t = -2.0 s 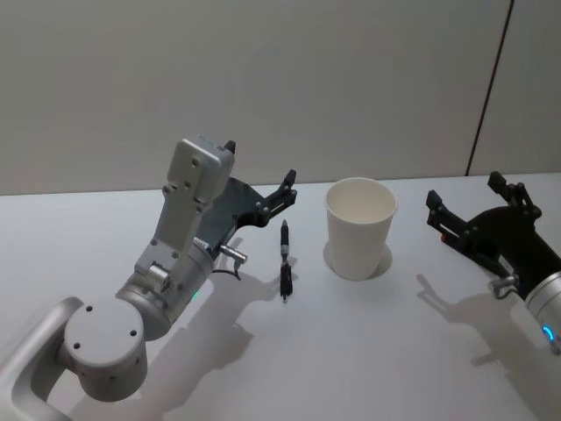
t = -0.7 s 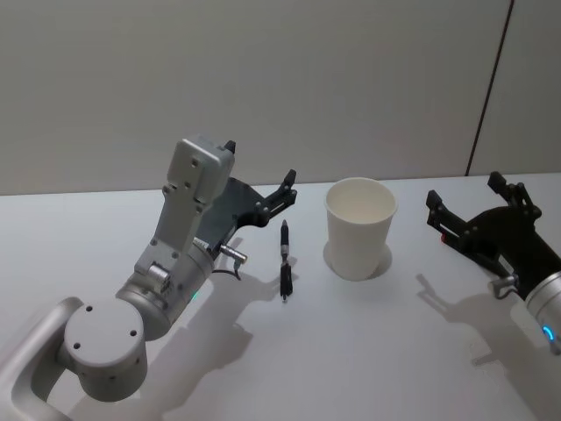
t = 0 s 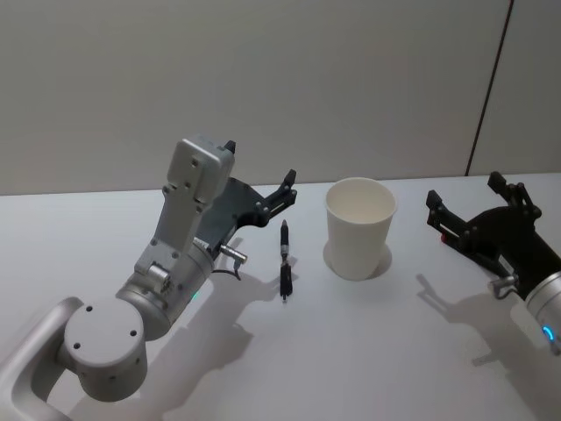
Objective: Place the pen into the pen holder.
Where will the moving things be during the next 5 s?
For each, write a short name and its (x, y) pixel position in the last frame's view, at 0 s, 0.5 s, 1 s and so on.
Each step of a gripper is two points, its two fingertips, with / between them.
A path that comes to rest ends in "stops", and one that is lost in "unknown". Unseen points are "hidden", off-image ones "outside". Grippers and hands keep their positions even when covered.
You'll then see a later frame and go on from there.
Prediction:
robot's right gripper: (431, 195)/(491, 176) (431, 195)/(491, 176) (431, 195)/(491, 176) (431, 195)/(491, 176) (427, 190)/(486, 170) (427, 169)/(479, 138) (446, 161)/(489, 123) (457, 179)/(495, 144) (458, 219)/(493, 190) (442, 233)/(477, 205) (427, 240)/(463, 212)

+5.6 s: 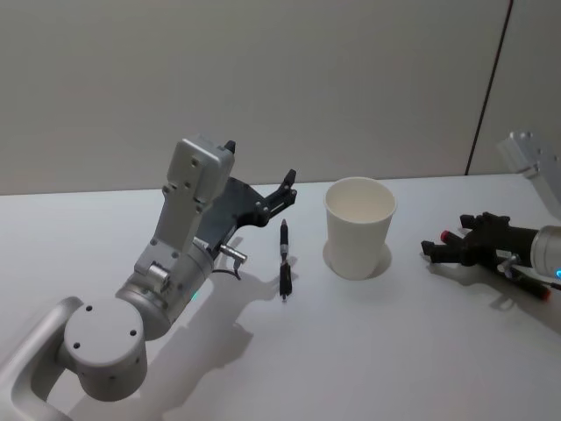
robot's right gripper: (425, 247)/(462, 220) (426, 246)/(463, 222) (429, 251)/(466, 227) (432, 250)/(464, 230) (434, 250)/(463, 231) (436, 249)/(461, 233) (438, 248)/(459, 234) (440, 247)/(458, 235) (442, 246)/(456, 237) (445, 245)/(455, 238) (447, 244)/(454, 239)

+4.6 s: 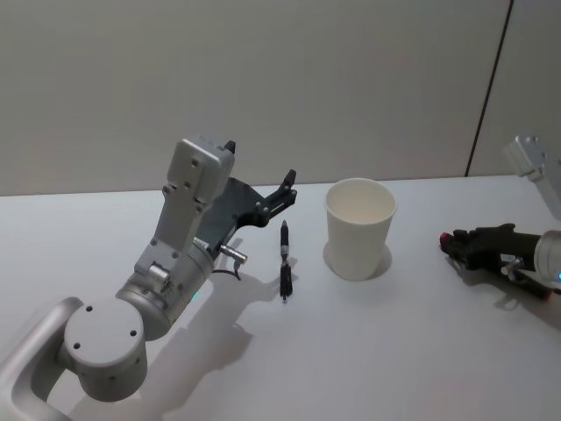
black marker with red ends: (495, 266) (492, 269) (492, 269) (492, 269) (492, 269) (492, 269) (490, 268) (487, 267) (469, 222) (461, 172) (456, 130)
robot's right gripper: (445, 244)/(455, 238) (447, 243)/(454, 239) (447, 243)/(454, 239) (447, 243)/(454, 239) (447, 243)/(454, 239) (447, 243)/(454, 239) (447, 243)/(454, 239) (442, 238)/(449, 233) (426, 189)/(433, 185) (423, 130)/(432, 126) (431, 72)/(441, 68)

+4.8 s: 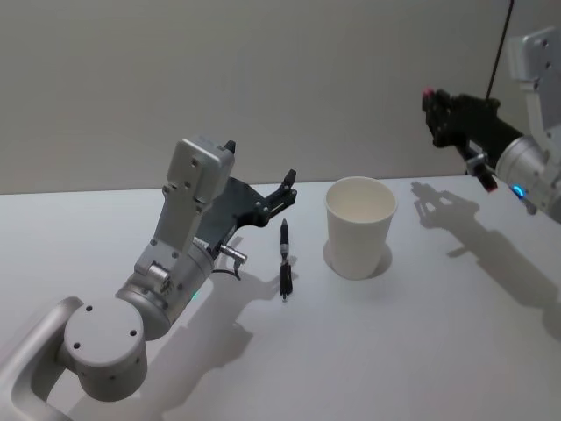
black marker with red ends: (459, 140) (452, 114) (445, 87) (422, 73) (368, 89) (342, 102) (355, 94) (365, 98) (367, 109) (363, 121) (356, 132)
robot's right gripper: (427, 95)/(437, 91) (440, 36)/(451, 31) (436, 18)/(447, 14) (393, 21)/(403, 16) (332, 37)/(342, 31) (294, 60)/(303, 54) (318, 44)/(327, 38) (342, 45)/(352, 40) (341, 63)/(351, 57) (336, 76)/(346, 70) (325, 86)/(335, 79)

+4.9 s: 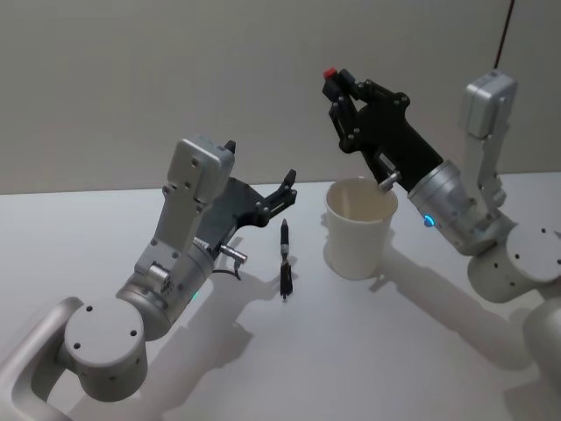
black marker with red ends: (358, 129) (347, 144) (349, 159) (345, 206) (356, 205) stops
robot's right gripper: (328, 82)/(338, 76) (316, 99)/(325, 93) (316, 113)/(325, 107) (306, 122)/(333, 102) (297, 131)/(343, 97) (295, 131)/(342, 96) (305, 96)/(353, 51) (392, 42)/(449, 0) (430, 41)/(488, 6) (426, 92)/(483, 63) (426, 142)/(484, 119)

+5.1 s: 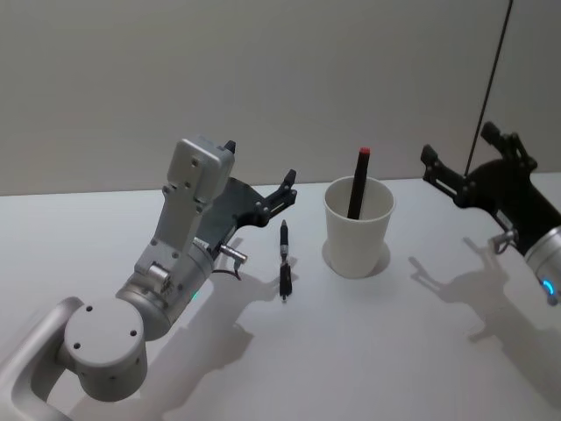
robot's right gripper: (426, 153)/(484, 130) (431, 192)/(490, 173) stops

